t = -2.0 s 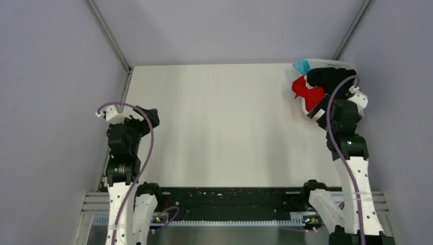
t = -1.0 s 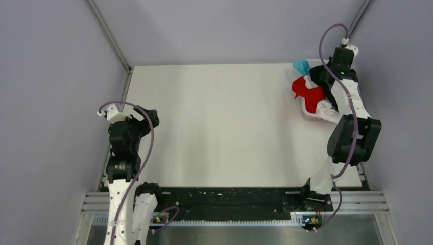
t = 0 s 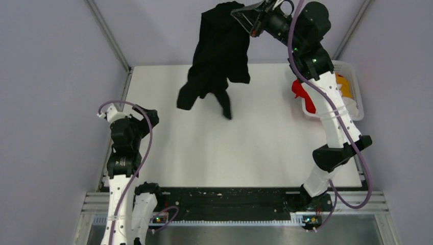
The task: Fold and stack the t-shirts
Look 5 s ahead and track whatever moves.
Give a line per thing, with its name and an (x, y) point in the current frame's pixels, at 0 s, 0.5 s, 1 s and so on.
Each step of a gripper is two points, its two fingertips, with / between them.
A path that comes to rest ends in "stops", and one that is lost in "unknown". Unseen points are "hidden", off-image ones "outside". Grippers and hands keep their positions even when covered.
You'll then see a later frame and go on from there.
black t-shirt: (217, 57) (206, 118) (206, 117) (209, 116) (216, 114) (222, 110) (226, 106) (222, 58) (228, 111) (229, 119) (230, 119)
robot's left gripper: (141, 123)/(154, 110) (141, 133)/(155, 118) (156, 157)/(169, 143) (174, 146)/(174, 146) (171, 128)/(171, 128) (145, 97)/(145, 97) (139, 70)/(139, 70) (135, 48)/(135, 48) (158, 130)/(167, 122) (154, 144)/(166, 130) (158, 150)/(164, 143)
robot's right gripper: (232, 11)/(232, 10) (269, 94)/(287, 96) (256, 116)/(275, 115) (254, 123)/(271, 124) (260, 116)/(261, 116) (301, 66)/(302, 66) (305, 40)/(306, 40) (294, 26)/(295, 26) (278, 109)/(284, 110) (278, 124)/(298, 131) (279, 146)/(298, 153)

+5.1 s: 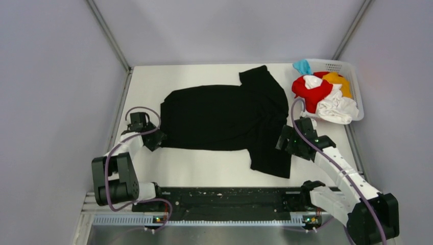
black t-shirt: (230, 119) (231, 119) (230, 119) (230, 119) (230, 119) (232, 113) (235, 99) (233, 101) (233, 126) (229, 135) (229, 133)
robot's left gripper: (160, 145)/(166, 138) (167, 137)/(176, 128) (152, 145)/(164, 133) (166, 144)/(172, 138) (169, 139)/(170, 139) (168, 134)/(168, 134) (143, 88)/(143, 88) (113, 79)/(113, 79) (153, 85)/(155, 83) (161, 99)/(172, 86) (175, 96)/(186, 84)
robot's right gripper: (278, 146)/(298, 154) (277, 147)/(296, 154) (276, 148)/(295, 155) (274, 152)/(293, 159) (266, 167)/(284, 171) (274, 152)/(275, 152) (301, 74)/(302, 74) (378, 27)/(379, 27) (286, 34)/(287, 34) (253, 83)/(271, 81) (249, 117)/(266, 117)

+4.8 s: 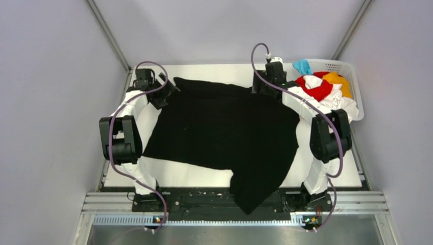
black t-shirt: (229, 134) (229, 133) (229, 131) (229, 131) (229, 131) (229, 131) (229, 131) (229, 130) (230, 125) (231, 120) (231, 120)
robot's left gripper: (168, 103)/(179, 90) (183, 88)/(193, 77) (191, 79)/(200, 68) (167, 79)/(176, 66) (169, 87)/(181, 76) (175, 125)/(188, 115) (173, 126)/(186, 116) (171, 129)/(185, 118) (172, 130)/(185, 119) (166, 129)/(179, 117) (148, 159)/(158, 145)
robot's right gripper: (254, 89)/(273, 89) (246, 128)/(264, 128) (248, 126)/(265, 126) (254, 123)/(272, 124) (252, 87)/(270, 91) (249, 85)/(265, 88) (240, 59)/(254, 64) (258, 91)/(276, 95) (265, 107)/(283, 111) (266, 100)/(284, 103) (263, 126)/(282, 128)

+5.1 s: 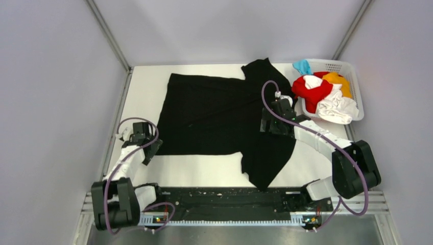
black t-shirt: (231, 120) (231, 120) (231, 120) (231, 120) (231, 120) (233, 125) (232, 124) (233, 114) (233, 109) stops
robot's left gripper: (149, 159)/(158, 146) (159, 144)/(159, 144) (159, 145)/(159, 145) (159, 147)/(159, 147) (158, 148)/(158, 148) (155, 157)/(155, 157) (161, 148)/(161, 148) (159, 122)/(159, 122) (160, 113)/(160, 113) (158, 117)/(167, 103) (163, 109)/(174, 95)
robot's right gripper: (263, 128)/(282, 130) (265, 124)/(284, 126) (252, 146)/(271, 143) (257, 188)/(270, 182) (266, 182)/(266, 182) (277, 198)/(278, 197) (271, 165)/(271, 165) (272, 124)/(273, 124) (274, 110)/(275, 110) (271, 97)/(279, 97) (262, 104)/(280, 106)

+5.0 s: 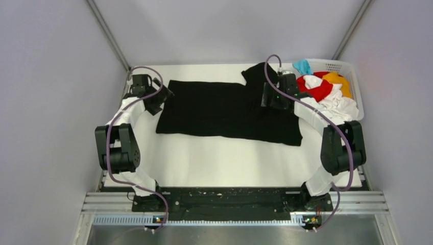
black t-shirt: (233, 108) (234, 109) (233, 136) (231, 140) (231, 140) (231, 140) (231, 141) (231, 142) (230, 143) (228, 144) (228, 147)
robot's left gripper: (162, 109)/(173, 95) (173, 121)/(183, 108) (166, 150)/(178, 137) (155, 148)/(168, 133) (151, 113)/(163, 103) (157, 119)/(162, 116) (160, 120)/(160, 120) (160, 120)/(160, 120) (161, 122)/(161, 122) (157, 118)/(157, 118) (157, 120)/(157, 120)
robot's right gripper: (262, 103)/(281, 105) (254, 122)/(271, 125) (259, 149)/(277, 151) (259, 131)/(277, 134) (246, 83)/(263, 85) (243, 80)/(259, 80) (242, 87)/(256, 86) (252, 92)/(253, 92) (259, 98)/(259, 98) (265, 106)/(266, 106) (267, 111)/(267, 111)

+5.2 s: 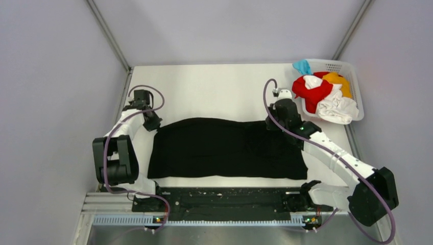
black t-shirt: (227, 149) (228, 152) (228, 153) (228, 152) (225, 146) (225, 133) (229, 121) stops
robot's left gripper: (158, 127)/(158, 127) (156, 136)/(156, 136) (143, 149)/(157, 135) (168, 135)/(182, 124) (160, 148)/(175, 137) (176, 149)/(192, 139) (210, 161)/(224, 151) (216, 167)/(232, 159) (193, 168)/(210, 162) (204, 177)/(212, 176) (208, 176)/(208, 176)
robot's right gripper: (267, 119)/(267, 119) (271, 138)/(272, 138) (268, 153)/(283, 155) (259, 144)/(278, 149) (260, 141)/(277, 149) (248, 98)/(262, 105) (230, 72)/(242, 78) (228, 69)/(242, 72) (243, 115)/(261, 116) (245, 173)/(259, 173) (250, 178)/(251, 178)

